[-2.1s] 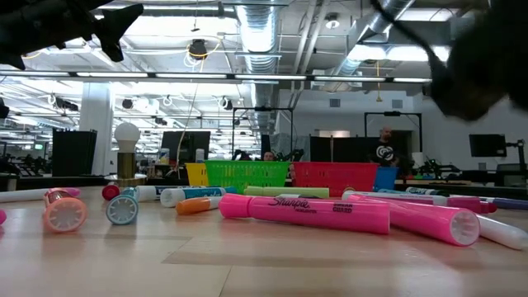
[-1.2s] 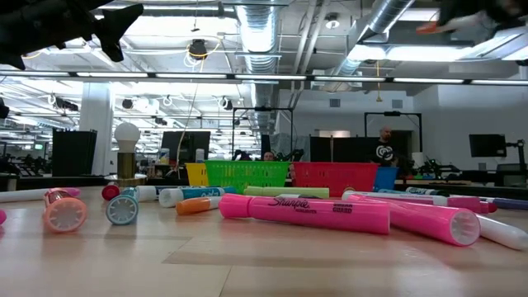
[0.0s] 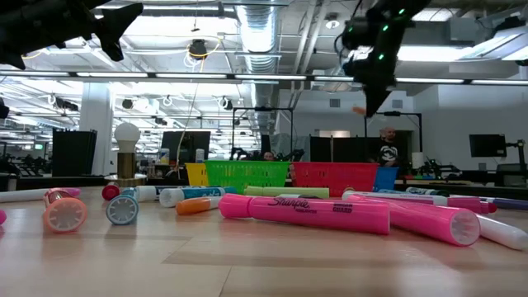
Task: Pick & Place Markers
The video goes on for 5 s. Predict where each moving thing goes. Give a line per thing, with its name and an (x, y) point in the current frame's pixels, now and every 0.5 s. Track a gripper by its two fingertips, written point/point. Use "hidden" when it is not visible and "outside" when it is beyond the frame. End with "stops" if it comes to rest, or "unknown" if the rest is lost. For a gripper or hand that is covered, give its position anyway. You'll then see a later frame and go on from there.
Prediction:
white marker with orange cap: (369, 114) (354, 141) (358, 154) (358, 158) hidden hidden hidden hidden hidden hidden hidden
robot's left gripper: (146, 6)/outside (146, 6)/outside (146, 7)/outside (152, 16)/outside (160, 29)/(153, 13) stops
robot's right gripper: (368, 118)/(369, 118) (354, 144)/(354, 143) (361, 159)/(361, 158) (361, 165)/(361, 165) (361, 175)/(360, 174) (360, 178)/(359, 178) (361, 190)/(361, 189) (360, 189)/(360, 188) (363, 189)/(363, 188) (363, 188)/(362, 187) (354, 174)/(352, 170)

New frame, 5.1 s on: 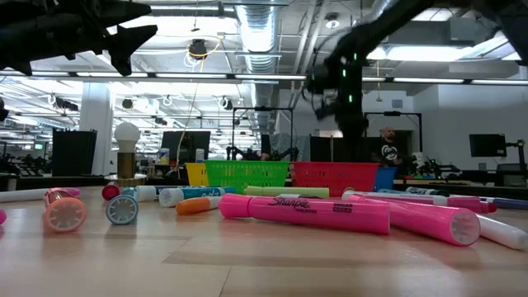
white marker with yellow cap: (490, 229) (490, 229) (490, 229) (490, 229) (490, 229) (494, 228) (503, 227) (515, 225) (525, 222) stops
robot's right gripper: (350, 154)/(348, 151) (360, 65)/(363, 73) (383, 8)/(393, 30) (413, 35)/(437, 56) (433, 77)/(472, 93) (428, 149)/(478, 158) (446, 201)/(499, 207) (476, 222)/(512, 224) (498, 225)/(512, 225) (500, 225)/(512, 225) (503, 226)/(515, 226)

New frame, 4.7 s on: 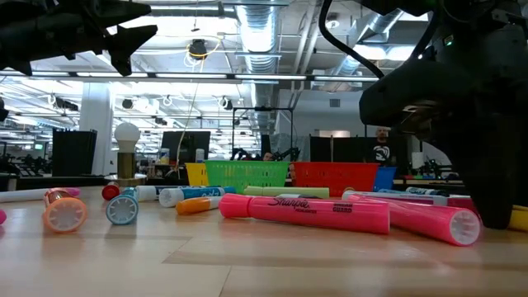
white marker with yellow cap: (526, 221) (526, 221) (514, 156) (501, 91) (480, 42) (429, 57) (379, 71) (365, 98) (361, 127) (358, 151) (359, 157)
robot's right gripper: (500, 225)/(512, 225) (513, 227)/(526, 227) (508, 220)/(520, 220) (484, 134)/(493, 136) (402, 58)/(406, 60) (362, 54)/(364, 55) (354, 75)/(355, 74) (340, 81)/(341, 81) (337, 119)/(338, 119) (344, 156)/(344, 156) (342, 159)/(342, 159)

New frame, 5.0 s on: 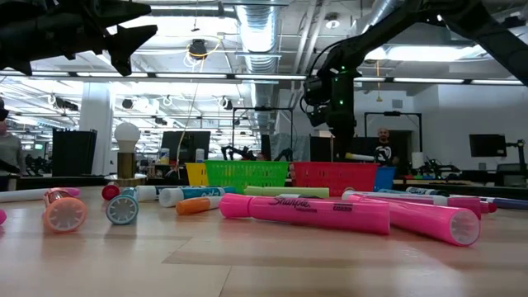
robot's left gripper: (160, 29)/(153, 12) (160, 29)/(153, 12) (160, 29)/(153, 12) (160, 29)/(153, 12) (160, 29)/(153, 12) (160, 29)/(153, 12) (158, 17)/outside outside (233, 4)/outside outside (179, 34)/outside
robot's right gripper: (342, 159)/(342, 159) (343, 174)/(343, 175) (343, 181)/(343, 182) (344, 181)/(344, 182) (349, 166)/(350, 167) (334, 92)/(338, 97) (339, 4)/(342, 15) (360, 23)/(364, 37) (375, 34)/(376, 50) (376, 36)/(376, 53) (378, 15)/(374, 35)

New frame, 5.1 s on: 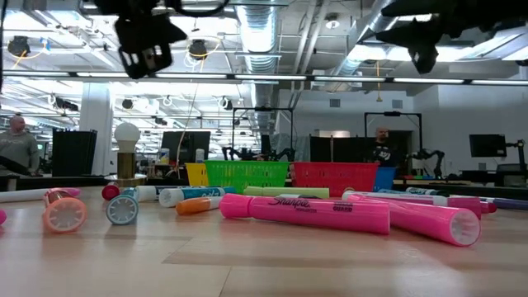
white marker with orange cap: (210, 203) (210, 203) (210, 203) (210, 203) (210, 203) (211, 203) (218, 203) (225, 204) (224, 204) (222, 204) (229, 173)
robot's left gripper: (189, 42)/(183, 1) (249, 79)/(257, 36) (248, 85)/(261, 44) (237, 148)/(259, 124) (233, 161)/(258, 139) (219, 181)/(244, 165) (213, 209)/(239, 196) (216, 208)/(240, 197) (218, 207)/(242, 196) (211, 214)/(226, 207) (220, 211)/(225, 209)
robot's right gripper: (381, 16)/(376, 36) outside/(406, 3) outside outside/(443, 10) outside/(443, 22) stops

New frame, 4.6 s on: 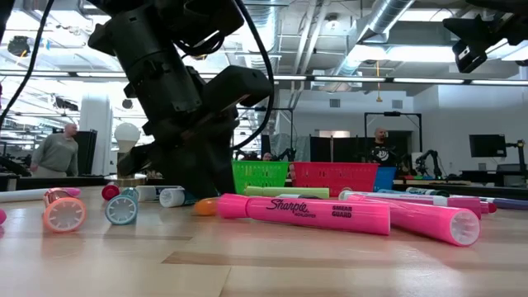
white marker with orange cap: (222, 204) (230, 166) (238, 128) (264, 33) hidden hidden hidden hidden hidden (290, 2) (290, 6)
robot's left gripper: (212, 213)/(225, 208) (224, 210)/(229, 208) (245, 152)/(251, 148) (272, 32)/(276, 25) (296, 1)/outside outside outside outside outside outside (295, 3)/outside
robot's right gripper: (464, 1)/(444, 23) (464, 0)/(444, 22) outside/(444, 20) outside outside/(396, 23) outside/(351, 26) outside/(303, 17) outside/(279, 24) outside/(281, 15) (282, 0)/(282, 5) (282, 2)/(282, 7)

